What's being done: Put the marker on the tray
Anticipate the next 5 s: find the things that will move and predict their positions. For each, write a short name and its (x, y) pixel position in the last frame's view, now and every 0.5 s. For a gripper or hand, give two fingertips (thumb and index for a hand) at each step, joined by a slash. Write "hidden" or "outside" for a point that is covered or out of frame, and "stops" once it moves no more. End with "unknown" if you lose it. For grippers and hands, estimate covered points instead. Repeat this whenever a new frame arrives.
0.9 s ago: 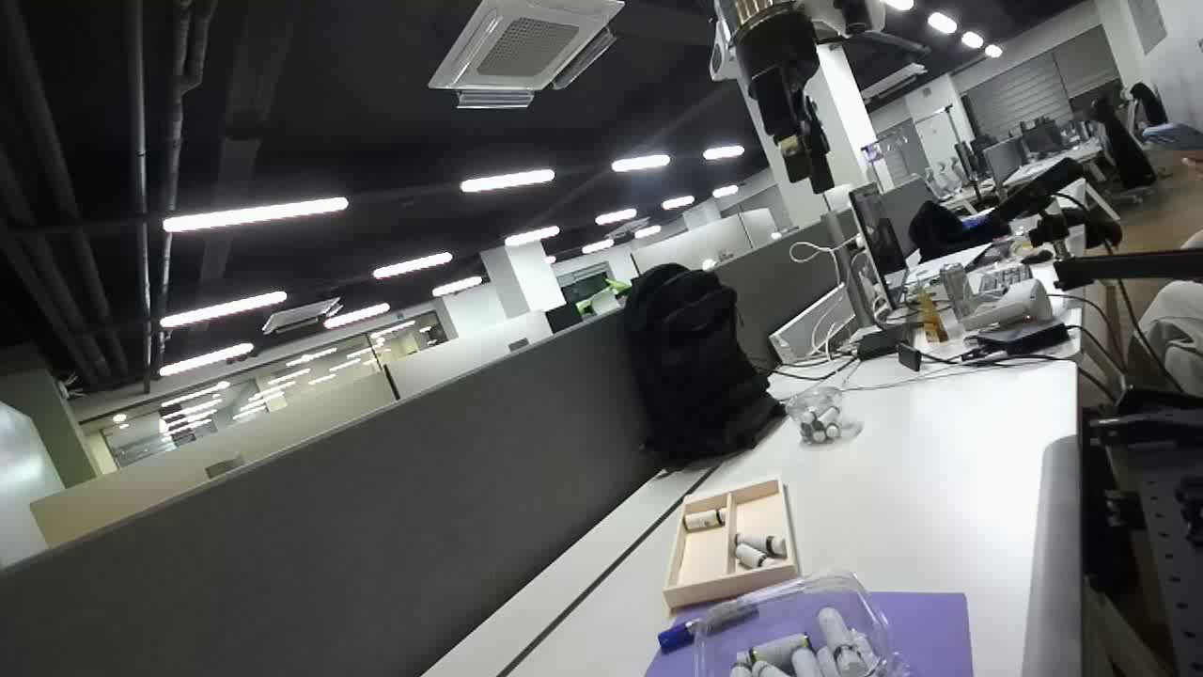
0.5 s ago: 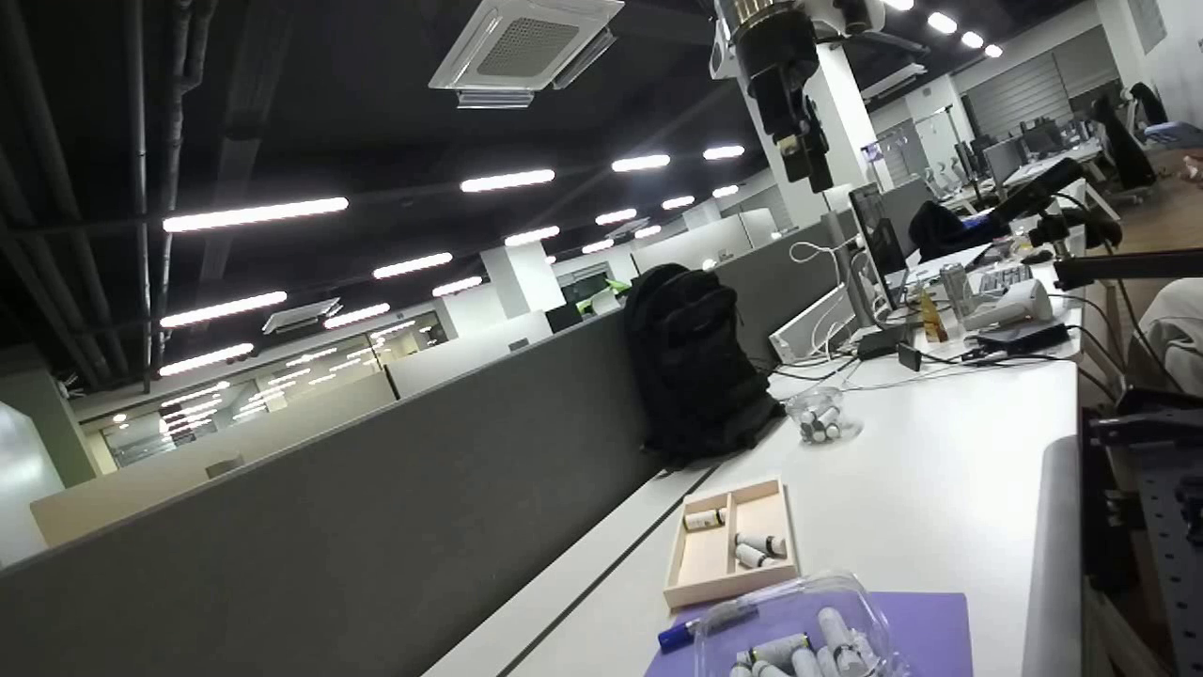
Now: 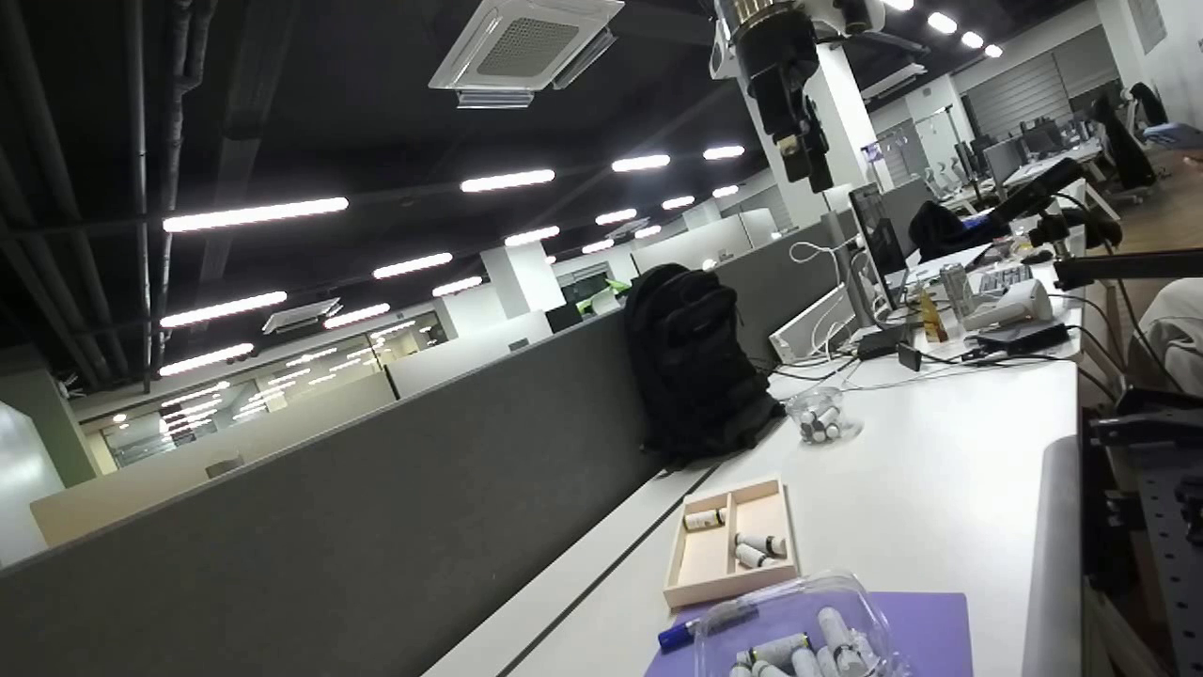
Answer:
human hand: outside (1184, 162)/(1165, 177) (1178, 198)/(1162, 206) (1173, 224)/(1160, 228) outside outside (1178, 198)/(1160, 216) (1187, 217)/(1172, 230) outside outside outside
gripper: (819, 190)/(800, 180) (788, 228)/(772, 227) (745, 331)/(740, 347) (707, 416)/(711, 446) (697, 425)/(700, 456) (686, 445)/(689, 478) (656, 514)/(659, 552) (656, 558)/(657, 599) (666, 592)/(668, 636) (678, 616)/(680, 648) (685, 624)/(686, 634)

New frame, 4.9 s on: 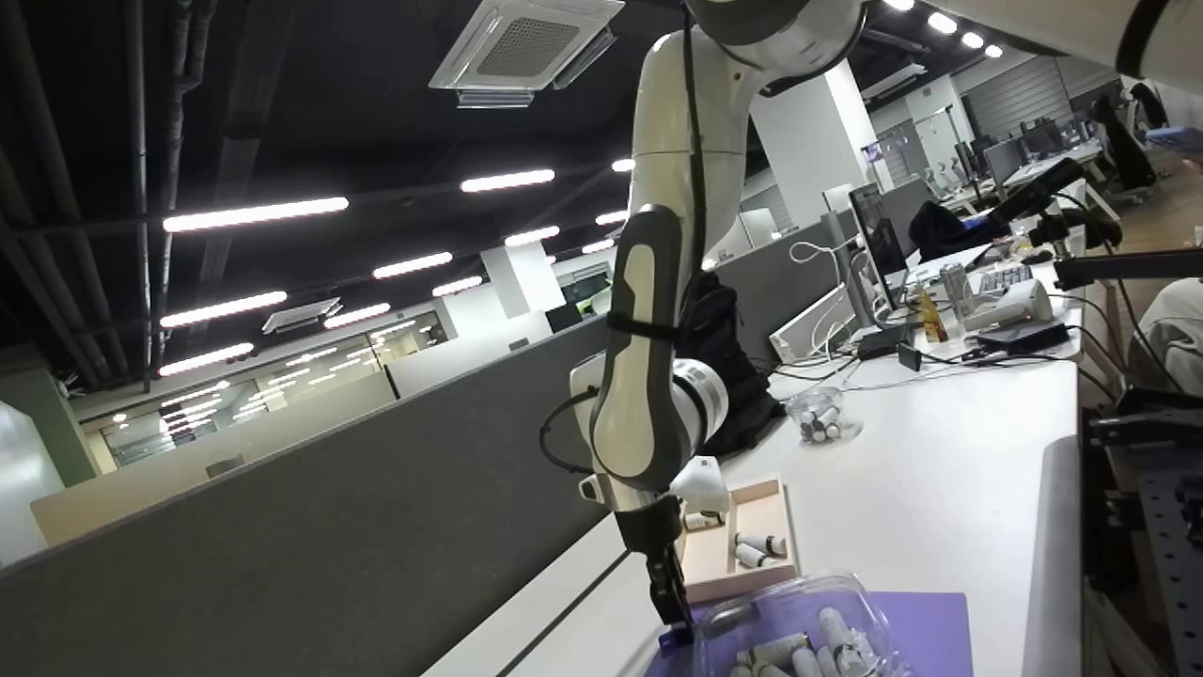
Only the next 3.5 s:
blue marker: (709, 624) (681, 594) (680, 550) (688, 524) (711, 537) (722, 547) (710, 553) (710, 553)
human hand: outside (1165, 186)/(1147, 203) (1171, 205)/(1153, 220) (1180, 222)/(1165, 235) (1190, 229)/(1177, 241) outside (1188, 186)/(1169, 203) (1193, 167)/(1183, 178)
gripper: (684, 624)/(685, 638) (660, 599)/(661, 609) (641, 525)/(640, 534) (668, 519)/(667, 528) (690, 534)/(688, 543) (699, 544)/(696, 554) (692, 541)/(680, 569) (654, 493)/(633, 530)

